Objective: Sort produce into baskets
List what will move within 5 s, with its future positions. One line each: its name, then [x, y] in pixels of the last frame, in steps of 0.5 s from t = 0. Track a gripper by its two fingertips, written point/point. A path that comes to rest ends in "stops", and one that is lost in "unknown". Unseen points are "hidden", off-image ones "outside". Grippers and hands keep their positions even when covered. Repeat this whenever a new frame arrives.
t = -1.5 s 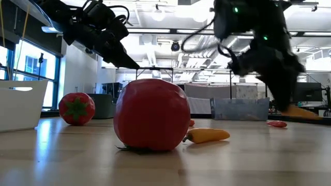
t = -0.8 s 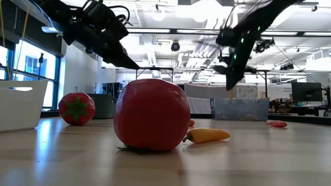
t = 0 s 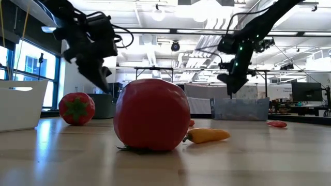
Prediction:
small red pepper: hidden hidden hidden [92, 114] hidden [164, 61] [168, 56] [173, 49] [179, 41] [191, 31] [196, 27]
robot's left gripper: [107, 91]/[106, 91] [89, 109]/[82, 109] [80, 121]/[73, 121] [83, 114]/[83, 114] [119, 95]/[119, 95] [158, 65]/[158, 65] [173, 56]/[173, 56] [177, 49]/[177, 49] [180, 45]/[180, 45] [192, 28]/[192, 28] [198, 30]/[198, 30]
robot's right gripper: [229, 95]/[234, 93] [225, 83]/[230, 83] [223, 83]/[228, 82] [223, 67]/[228, 66] [210, 51]/[213, 54] [196, 45]/[198, 49] [195, 40]/[198, 46] [193, 30]/[196, 39] [192, 23]/[195, 32] [192, 16]/[194, 26] [192, 19]/[193, 22]

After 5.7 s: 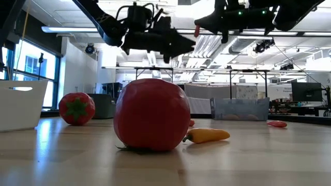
small red pepper: [197, 30] [230, 81] [238, 102] [240, 109] [242, 116] stops
small red pepper: [187, 123] [187, 123] [187, 123] [187, 123] [187, 123] [187, 123] [187, 123] [204, 106] [226, 86] [240, 96] [239, 113]
robot's left gripper: [194, 47]/[195, 43] [185, 64]/[187, 60] [186, 59]/[188, 55] [186, 55]/[188, 51] [184, 51]/[186, 50] [172, 52]/[172, 52] [172, 53]/[172, 53] [170, 54]/[171, 54] [170, 57]/[170, 57] [172, 69]/[172, 69] [171, 82]/[172, 82]
robot's right gripper: [195, 24]/[195, 24] [226, 77]/[226, 77] [234, 102]/[234, 102] [228, 89]/[235, 89] [209, 74]/[213, 78] [199, 100]/[205, 102] [183, 125]/[189, 125] [199, 122]/[199, 122] [227, 85]/[227, 85] [241, 96]/[241, 96] [239, 102]/[243, 102]

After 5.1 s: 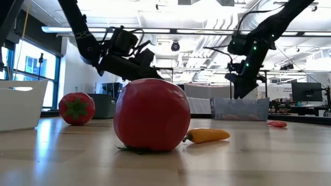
small orange pepper: [207, 135] [207, 135] [207, 135] [207, 135] [207, 135] [217, 123] [227, 111] [236, 102] [237, 110] [238, 117] [238, 117]
robot's left gripper: [172, 87]/[172, 87] [169, 96]/[170, 95] [169, 95]/[170, 93] [168, 94]/[170, 93] [169, 95]/[171, 93] [169, 91]/[171, 90] [168, 91]/[170, 89] [168, 94]/[169, 92] stops
robot's right gripper: [236, 99]/[241, 99] [245, 95]/[253, 95] [229, 78]/[223, 87] [222, 98]/[212, 105] [221, 145]/[211, 144] [219, 116]/[219, 116] [229, 78]/[229, 78] [235, 106]/[235, 106] [232, 100]/[238, 100] [235, 85]/[236, 85] [248, 83]/[248, 83]

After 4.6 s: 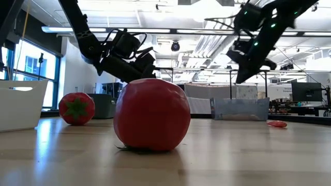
small red pepper: [277, 124] [277, 124] [277, 124] [272, 122] [260, 118] [245, 112] [229, 106] [228, 110] [228, 114] [228, 117] [228, 117]
robot's left gripper: [167, 95]/[168, 94] [168, 94]/[169, 93] [168, 94]/[169, 93] [168, 95]/[169, 94] [165, 95]/[167, 94] [159, 105]/[160, 104] [155, 112]/[156, 111] [156, 114]/[157, 114] [158, 123]/[160, 123] [157, 118]/[157, 118] [166, 72]/[166, 72]
robot's right gripper: [237, 83]/[238, 83] [254, 86]/[254, 86] [275, 110]/[288, 111] [272, 129]/[278, 128] [245, 97]/[246, 97] [227, 94]/[227, 94] [227, 104]/[231, 104] [224, 104]/[231, 103] [222, 103]/[229, 101] [219, 90]/[224, 90] [185, 63]/[187, 68]

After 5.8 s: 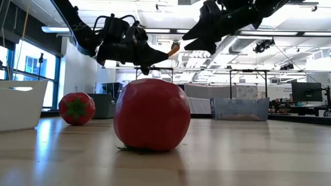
small orange pepper: [173, 52] [176, 43] [177, 47] [195, 62] [217, 80] [240, 98] [246, 115] stops
robot's left gripper: [168, 57]/[168, 57] [172, 47]/[172, 47] [173, 52]/[173, 51] [173, 58]/[173, 55] [172, 60]/[172, 57] [172, 63]/[171, 60] [170, 67]/[170, 65] [152, 88]/[153, 87] [149, 85]/[152, 85] [143, 101]/[146, 102] [144, 106]/[147, 105]
robot's right gripper: [183, 40]/[184, 49] [176, 36]/[177, 46] [177, 43]/[177, 44] [183, 51]/[183, 51] [225, 82]/[225, 82] [238, 96]/[238, 96] [241, 103]/[246, 102] [228, 95]/[236, 95] stops

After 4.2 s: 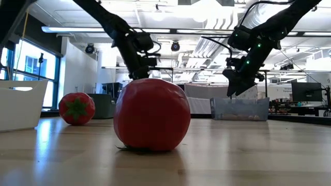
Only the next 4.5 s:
robot's left gripper: [146, 93]/[149, 94] [144, 104]/[147, 105] [144, 106]/[146, 106] [144, 106]/[145, 106] [145, 98]/[146, 98] [146, 94]/[147, 94] [144, 94]/[145, 95] [141, 102]/[143, 102] [142, 108]/[144, 109] [144, 112]/[146, 113]

